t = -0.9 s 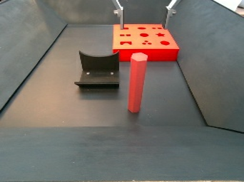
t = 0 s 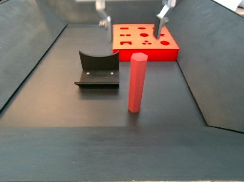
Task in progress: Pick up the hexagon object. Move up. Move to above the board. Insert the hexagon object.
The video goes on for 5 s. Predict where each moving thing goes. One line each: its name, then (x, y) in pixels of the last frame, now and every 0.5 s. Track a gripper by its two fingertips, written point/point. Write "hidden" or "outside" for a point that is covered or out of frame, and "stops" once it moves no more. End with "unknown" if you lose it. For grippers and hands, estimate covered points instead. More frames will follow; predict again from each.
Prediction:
red hexagonal peg: (137, 82) (137, 82) (137, 82) (138, 82) (141, 79) (140, 77) (143, 63) (140, 44) (138, 15) (137, 5) (136, 3)
gripper: (113, 42)/(153, 39) (121, 67)/(155, 57) (127, 81)/(154, 65) (136, 79)/(148, 71) (137, 78)/(149, 70) (137, 76)/(149, 69) (140, 58)/(153, 51) (137, 39)/(152, 34) (132, 7)/(148, 5) outside outside

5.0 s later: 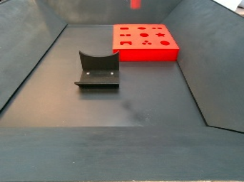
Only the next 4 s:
red hexagonal peg: (136, 3) hidden (148, 3) (166, 8) (177, 16) (175, 17) (172, 19) (171, 21) (173, 24)
gripper: outside outside outside outside (175, 4)/(187, 4) (171, 8)/(182, 9) (169, 9)/(180, 10) (168, 11)/(179, 12) (168, 19)/(180, 20)

